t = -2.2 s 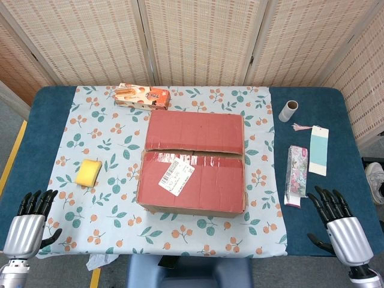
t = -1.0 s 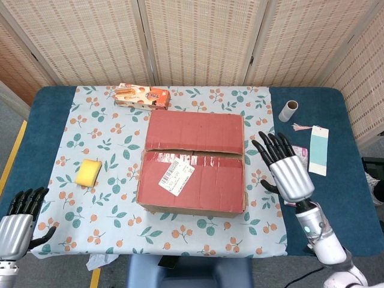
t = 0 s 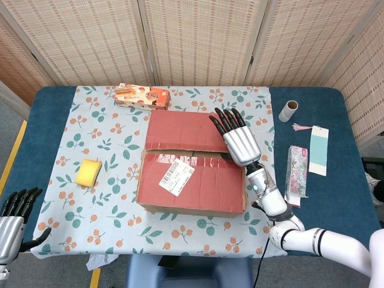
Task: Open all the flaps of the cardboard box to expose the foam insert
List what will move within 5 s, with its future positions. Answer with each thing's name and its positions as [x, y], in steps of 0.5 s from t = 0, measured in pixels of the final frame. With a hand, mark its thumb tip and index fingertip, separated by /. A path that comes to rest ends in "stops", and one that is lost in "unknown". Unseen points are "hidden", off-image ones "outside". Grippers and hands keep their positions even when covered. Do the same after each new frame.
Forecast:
cardboard box with red flaps: [193, 164] [193, 164] [193, 164] [193, 164] [193, 164] [193, 164] [193, 164] [193, 164] [193, 164] [193, 166] [193, 174]
left robot hand: [50, 228]/[41, 190] [46, 226]/[38, 188] [43, 220]/[35, 186] [40, 217]/[33, 184] [42, 218]/[36, 184] [42, 215]/[37, 182] [41, 212]/[35, 181] [40, 212]/[35, 181] [40, 212]/[35, 181] [42, 211]/[37, 180] [45, 210]/[40, 179]
right robot hand: [221, 154]/[210, 117] [217, 133]/[208, 90] [226, 101]/[225, 55] [236, 91]/[236, 45] [240, 123]/[237, 78] [240, 155]/[235, 116] [238, 169]/[230, 136] [236, 179]/[224, 148] [240, 194]/[221, 158] [254, 229]/[229, 185] [276, 274]/[247, 223]

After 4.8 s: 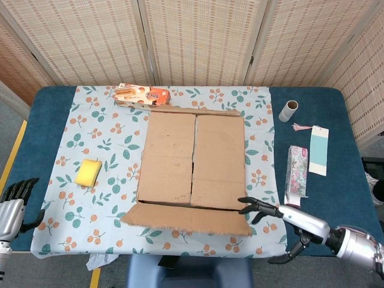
cardboard box with red flaps: [193, 169] [193, 175] [193, 175] [193, 175] [193, 175] [193, 175] [195, 175] [198, 175] [201, 176] stops
left robot hand: [43, 209]/[38, 179] [44, 211]/[41, 181] [40, 212]/[37, 181] [35, 212]/[30, 180] [33, 211]/[27, 179] [32, 210]/[25, 178] [31, 209]/[24, 178] [33, 210]/[26, 178] [36, 210]/[30, 178] [44, 208]/[39, 178] [52, 205]/[50, 177]
right robot hand: [269, 261]/[239, 212] [269, 258]/[245, 217] [239, 218]/[227, 194] [200, 193]/[201, 174] [183, 183]/[191, 168] [184, 180]/[192, 167] [189, 179]/[196, 168] [197, 174]/[204, 160] [238, 168]/[239, 162] [291, 179]/[293, 171] [308, 192]/[318, 171]

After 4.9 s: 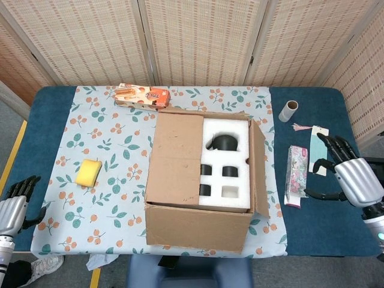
cardboard box with red flaps: [204, 176] [204, 176] [204, 176] [204, 176] [204, 176] [204, 176] [204, 176] [202, 176] [200, 175] [200, 175] [197, 173]
left robot hand: [45, 208]/[40, 177] [79, 195]/[88, 176] [145, 188]/[156, 185] [179, 182]/[192, 178] [194, 178]/[206, 172] [195, 177]/[205, 172] [193, 174]/[202, 169] [188, 169]/[197, 162] [180, 163]/[188, 153] [162, 155]/[169, 139] [128, 148]/[131, 128]
right robot hand: [304, 191]/[314, 172] [324, 195]/[331, 170] [349, 206]/[359, 180] [357, 207]/[369, 181] [355, 202]/[366, 175] [354, 200]/[365, 173] [354, 199]/[364, 172] [353, 200]/[362, 173] [350, 202]/[358, 175] [348, 204]/[356, 177] [348, 205]/[356, 177]

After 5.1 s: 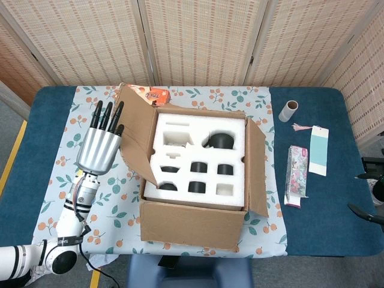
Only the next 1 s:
left robot hand: [120, 147]/[122, 126] [91, 164]/[94, 136] [46, 180]/[40, 149]
right robot hand: [348, 205]/[356, 177] [345, 202]/[353, 175] [345, 197]/[363, 168]

